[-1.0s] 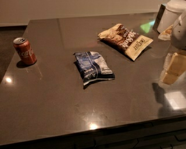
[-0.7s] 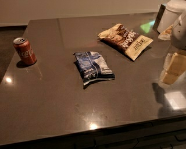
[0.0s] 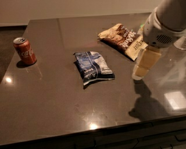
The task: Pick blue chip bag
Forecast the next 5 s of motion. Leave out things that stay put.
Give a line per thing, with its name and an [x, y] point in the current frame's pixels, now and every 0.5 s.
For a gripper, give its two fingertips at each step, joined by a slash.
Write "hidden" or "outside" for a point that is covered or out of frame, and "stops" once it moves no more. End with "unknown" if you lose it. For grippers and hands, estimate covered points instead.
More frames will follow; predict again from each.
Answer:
blue chip bag: [93, 68] [93, 68] [93, 68] [93, 68] [93, 68] [93, 68] [93, 68] [93, 65] [94, 58] [92, 51] [88, 42]
robot gripper: [136, 78]/[137, 35] [120, 73]/[127, 37] [109, 74]/[117, 40] [102, 77]/[110, 45] [98, 81]/[106, 49] [95, 82]/[103, 53] [94, 81]/[101, 55] [95, 75]/[97, 64] [97, 67]/[97, 61] [96, 60]/[96, 53] [94, 52]/[94, 44]

